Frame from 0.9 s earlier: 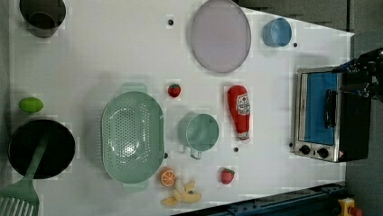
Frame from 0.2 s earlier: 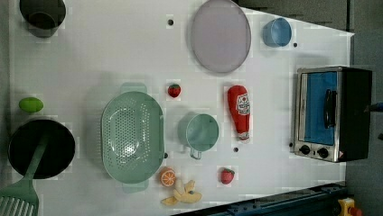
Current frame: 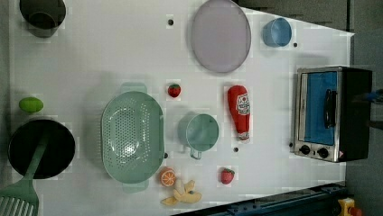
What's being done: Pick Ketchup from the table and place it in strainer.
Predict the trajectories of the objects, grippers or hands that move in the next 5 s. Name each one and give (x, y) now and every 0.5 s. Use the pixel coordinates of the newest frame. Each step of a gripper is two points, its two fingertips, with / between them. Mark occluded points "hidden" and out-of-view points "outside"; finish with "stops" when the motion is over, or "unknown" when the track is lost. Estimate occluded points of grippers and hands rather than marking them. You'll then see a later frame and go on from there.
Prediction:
red ketchup bottle: (239, 110) (239, 110) (239, 110) (239, 110) (239, 110) (238, 110) (250, 110) (294, 104) (310, 107) (258, 118) (191, 127)
black two-finger gripper: (352, 100)/(367, 124) (286, 107)/(306, 110) (268, 110)/(288, 111) (246, 112)/(266, 112) (235, 113)/(253, 112) (231, 113)/(246, 113) (243, 113)/(256, 113) (284, 107)/(298, 107) (298, 109)/(314, 110) (248, 121)/(266, 121) (180, 132)/(199, 133)

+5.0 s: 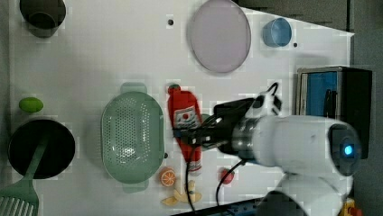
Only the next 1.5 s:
red ketchup bottle: (186, 128) (152, 133) (135, 134) (128, 134)
black two-finger gripper: (174, 133)/(193, 134) (139, 137)/(158, 137) (130, 134)/(153, 135) (130, 129)/(159, 131)

